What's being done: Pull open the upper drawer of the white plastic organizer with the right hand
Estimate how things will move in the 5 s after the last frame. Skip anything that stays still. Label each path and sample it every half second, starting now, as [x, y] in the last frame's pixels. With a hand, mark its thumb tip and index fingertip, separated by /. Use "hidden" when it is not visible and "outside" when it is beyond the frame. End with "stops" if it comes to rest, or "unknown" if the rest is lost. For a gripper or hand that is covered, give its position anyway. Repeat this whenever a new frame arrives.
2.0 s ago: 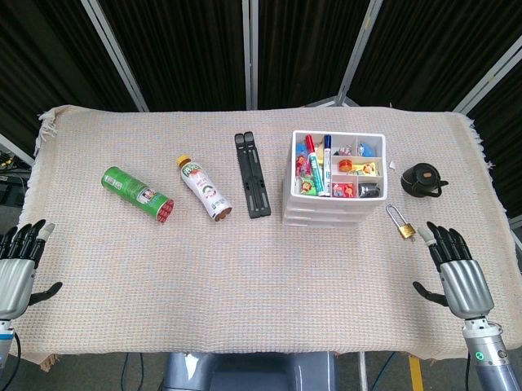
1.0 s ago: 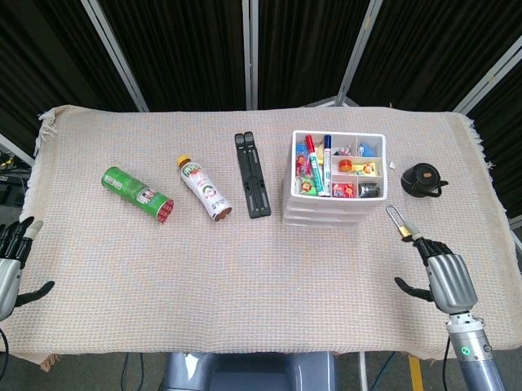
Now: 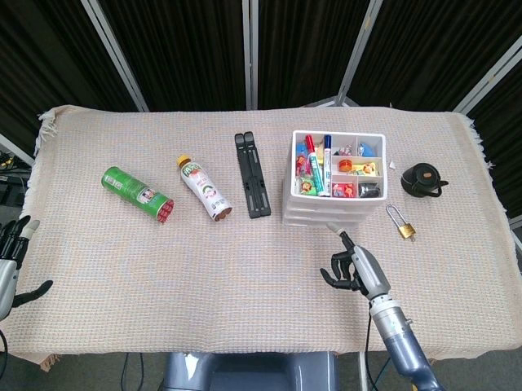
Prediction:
clear plastic upper drawer: [334, 182] [334, 182] [334, 182] [334, 182] [334, 182] [334, 182] [334, 182] [333, 181] [331, 186] [329, 195] [327, 201]
left robot hand: [51, 282]/[38, 221] [53, 282]/[40, 221] [54, 282]/[41, 221] [54, 282]/[42, 221] [54, 282]/[42, 221] [54, 282]/[42, 221] [55, 283]/[43, 221] [57, 283]/[47, 222] [58, 284]/[49, 223] stops
right robot hand: [321, 270]/[329, 224] [317, 260]/[328, 217] [317, 251]/[330, 210] [317, 243]/[331, 209] [314, 242]/[323, 210] [311, 241]/[319, 210] [312, 238]/[324, 209] [306, 235]/[321, 208] [304, 238]/[318, 212] [301, 247]/[316, 221] [302, 257]/[314, 226]

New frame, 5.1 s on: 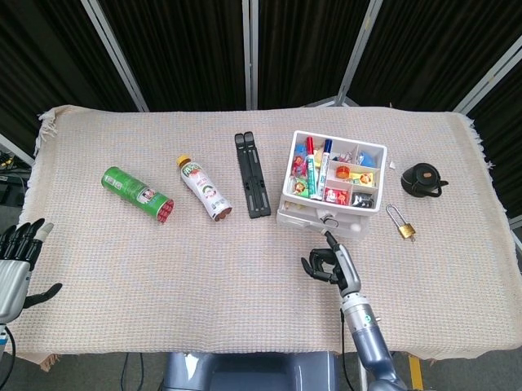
clear plastic upper drawer: [327, 202] [327, 202] [327, 202] [327, 202] [327, 203] [326, 207] [324, 214] [322, 224] [320, 232] stops
white fabric piece with black loop: [327, 216] [327, 216] [327, 216] [327, 216] [327, 217] [326, 221] [324, 229] [322, 238] [320, 244] stops
right robot hand: [303, 259]/[314, 227] [313, 269]/[321, 229] [327, 265]/[336, 224] [337, 256]/[345, 218] [335, 253]/[344, 222] [334, 257]/[342, 230] [332, 265]/[341, 239] [332, 274]/[341, 248] [330, 283]/[339, 257] [329, 288]/[338, 243] [330, 281]/[339, 228]

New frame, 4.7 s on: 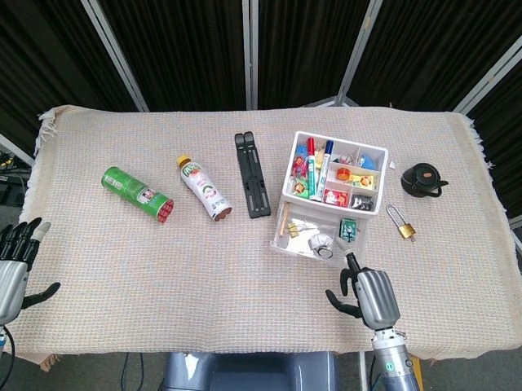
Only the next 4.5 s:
white fabric piece with black loop: [321, 244] [321, 244] [321, 244] [321, 244] [321, 244] [320, 242] [319, 241] [337, 239] [388, 240] [420, 250]
right robot hand: [327, 292]/[338, 239] [332, 271]/[341, 219] [333, 255]/[335, 218] [324, 251]/[321, 224] [318, 251]/[314, 227] [316, 246]/[313, 229] [314, 244]/[312, 230] [332, 245]/[334, 229] [384, 247]/[389, 232] [417, 255]/[422, 242]

